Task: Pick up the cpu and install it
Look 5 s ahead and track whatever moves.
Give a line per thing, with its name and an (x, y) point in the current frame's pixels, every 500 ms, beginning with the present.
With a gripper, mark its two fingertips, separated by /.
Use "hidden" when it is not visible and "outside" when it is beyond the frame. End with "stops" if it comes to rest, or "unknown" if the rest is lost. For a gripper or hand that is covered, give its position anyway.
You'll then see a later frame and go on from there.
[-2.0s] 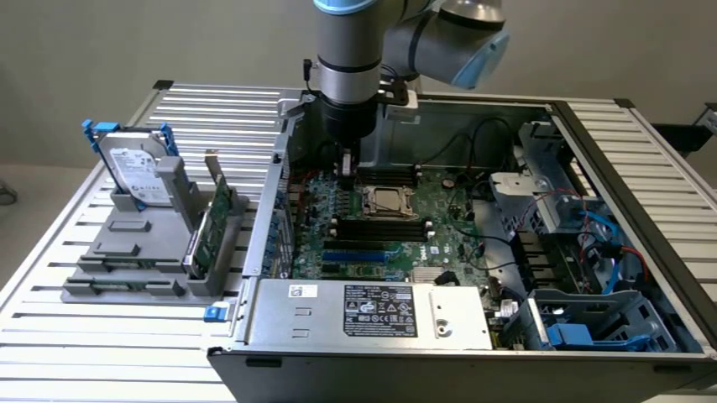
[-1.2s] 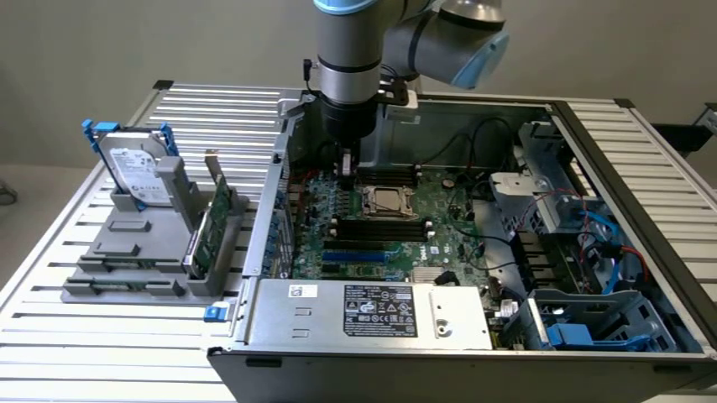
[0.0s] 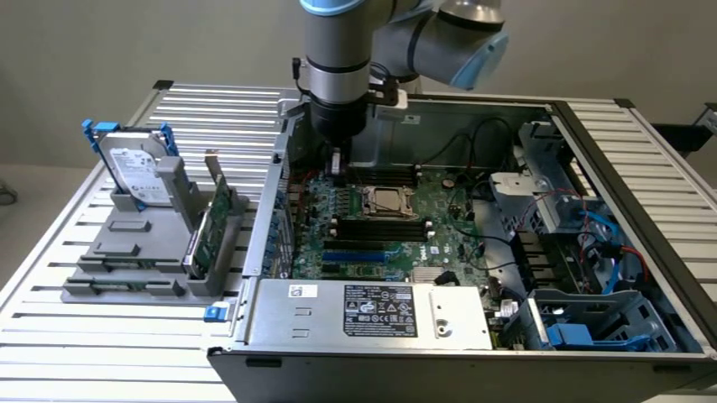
gripper: (340, 185)/(340, 185) (340, 184)/(340, 184) (340, 184)/(340, 184) (341, 184)/(341, 184) (341, 185)/(341, 184) (341, 185)/(342, 185) (341, 185)/(341, 185) (339, 182)/(339, 181) (338, 176)/(338, 176) stops

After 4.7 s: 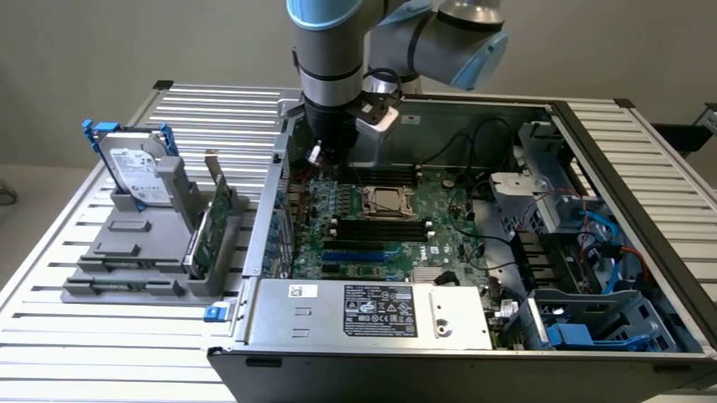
metal CPU socket lever: (358, 177) (358, 177) (359, 177) (360, 176) (360, 176) (363, 176) (366, 176) (369, 176) stops
gripper: (338, 171)/(338, 171) (339, 170)/(339, 170) (341, 169)/(341, 169) (343, 167)/(343, 167) (345, 165)/(346, 165) (350, 164)/(350, 164) (353, 164)/(354, 164) (357, 163)/(357, 163) (361, 163)/(362, 163) stops

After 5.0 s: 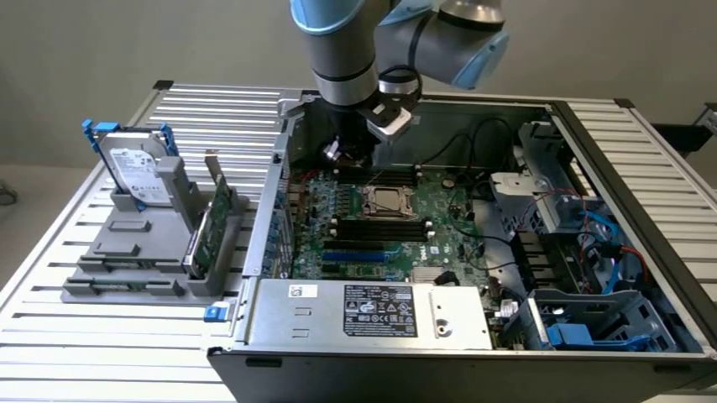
gripper: (366, 165)/(366, 165) (368, 169)/(368, 169) (368, 172)/(368, 172) (368, 173)/(368, 173) (368, 174)/(369, 174) (369, 174)/(369, 174) (370, 175)/(370, 174) stops

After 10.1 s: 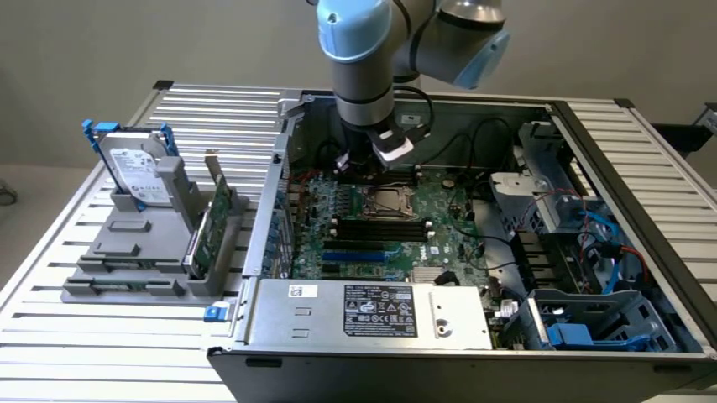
metal CPU socket lever: (389, 185) (389, 184) (386, 181) (384, 178) (382, 177) (381, 177) stops
gripper: (376, 182)/(376, 182) (373, 183)/(373, 183) (373, 182)/(373, 182) (374, 178)/(374, 178) (374, 175)/(374, 175) (371, 173)/(371, 172) stops

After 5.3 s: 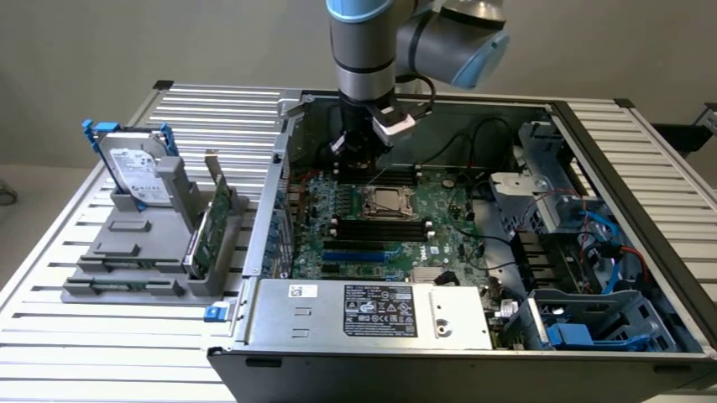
metal CPU socket lever: (376, 176) (378, 176) (379, 176) (381, 176) (383, 177) (385, 179) (387, 180) (387, 182) stops
gripper: (369, 173)/(369, 172) (370, 174)/(371, 174) (370, 175)/(371, 175) (372, 176)/(373, 176) (375, 177)/(375, 177) (376, 178)/(377, 177) (377, 179)/(377, 179) (379, 180)/(379, 180) stops

